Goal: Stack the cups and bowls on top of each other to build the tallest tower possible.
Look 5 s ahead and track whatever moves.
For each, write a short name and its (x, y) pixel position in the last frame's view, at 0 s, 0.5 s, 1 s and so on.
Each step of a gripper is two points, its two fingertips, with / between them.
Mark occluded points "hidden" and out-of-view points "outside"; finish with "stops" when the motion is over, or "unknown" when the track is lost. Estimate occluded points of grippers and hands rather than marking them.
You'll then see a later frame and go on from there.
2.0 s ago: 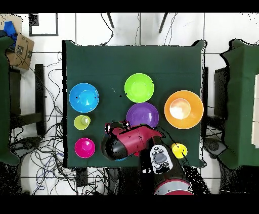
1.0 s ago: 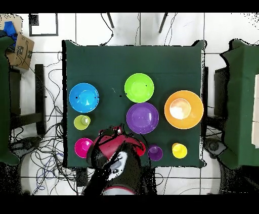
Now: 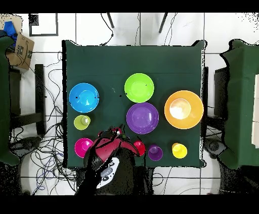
translucent green cup: (115, 137) (115, 137) (115, 137) (115, 137) (115, 137) (115, 137) (118, 135) (124, 133) (125, 131) (132, 127) (132, 125)
gripper: (113, 126)/(120, 125) (114, 126)/(121, 125) (114, 126)/(121, 125) (114, 126)/(121, 125) (113, 126)/(121, 125) (113, 126)/(120, 125) (122, 121)/(130, 120) (123, 121)/(131, 121) (124, 119)/(132, 119) (127, 118)/(135, 118) (126, 115)/(133, 115)

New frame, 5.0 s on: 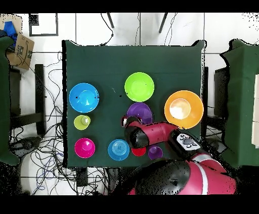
translucent green cup: (132, 125) (132, 124) (129, 123) (125, 126) (128, 129) (128, 129) (118, 133) (115, 133) (117, 132) (118, 131) (120, 129)
gripper: (126, 115)/(133, 115) (125, 114)/(133, 114) (123, 113)/(130, 112) (120, 118)/(128, 118) (125, 120)/(133, 120) (124, 119)/(132, 118) (117, 124)/(125, 123) (111, 126)/(118, 125) (113, 124)/(120, 123) (114, 123)/(121, 123) (117, 121)/(124, 120)

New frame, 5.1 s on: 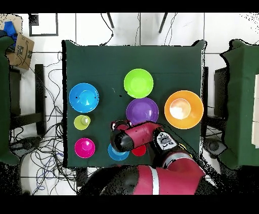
translucent green cup: (121, 128) (123, 126) (125, 128) (127, 130) (128, 132) (126, 134) (126, 134) (128, 132) (133, 128) (131, 128) (124, 128)
purple bowl: (142, 113) (145, 112) (145, 112) (145, 112) (145, 112) (145, 112) (145, 112) (146, 112) (150, 108) stops
gripper: (118, 120)/(125, 119) (119, 116)/(127, 116) (123, 119)/(131, 118) (125, 120)/(133, 120) (126, 124)/(134, 123) (123, 126)/(130, 126) (122, 127)/(130, 126) (124, 125)/(131, 124) (130, 119)/(137, 119) (128, 120)/(136, 120) (122, 117)/(131, 117)

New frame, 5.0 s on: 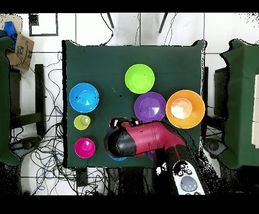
translucent green cup: (124, 128) (122, 127) (122, 127) (124, 125) (127, 125) (135, 125) (141, 122) (141, 119) (139, 116) stops
gripper: (122, 118)/(131, 118) (120, 117)/(129, 117) (121, 117)/(129, 116) (123, 118)/(130, 116) (125, 117)/(132, 116) (133, 116)/(141, 116) (137, 114)/(145, 114) (138, 108)/(146, 107) (134, 108)/(141, 108) stops

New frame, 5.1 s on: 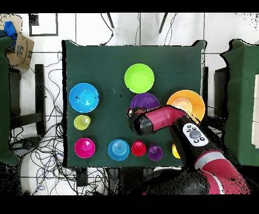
translucent green cup: (138, 115) (140, 114) (142, 113) (141, 113) (138, 113) (132, 114) (129, 116) (130, 117) (134, 117) (138, 114) (136, 113)
gripper: (133, 109)/(140, 108) (135, 106)/(142, 106) (137, 104)/(145, 103) (137, 104)/(145, 103) (134, 105)/(141, 104) (128, 106)/(136, 105) (125, 109)/(133, 108) (125, 111)/(133, 110) (130, 110)/(137, 109) (132, 105)/(140, 105) (132, 104)/(140, 103)

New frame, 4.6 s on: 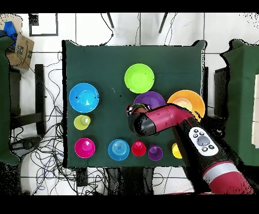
translucent green cup: (138, 113) (136, 113) (127, 115) (122, 118) (127, 118) (128, 119) (124, 121) (122, 123) (125, 125) (131, 124) (135, 122)
gripper: (133, 105)/(140, 104) (132, 104)/(139, 103) (123, 107)/(131, 106) (118, 111)/(125, 109) (123, 111)/(130, 109) (129, 109)/(137, 108) (121, 112)/(129, 111) (117, 114)/(125, 113) (120, 118)/(128, 117) (127, 116)/(135, 115) (131, 114)/(139, 113)

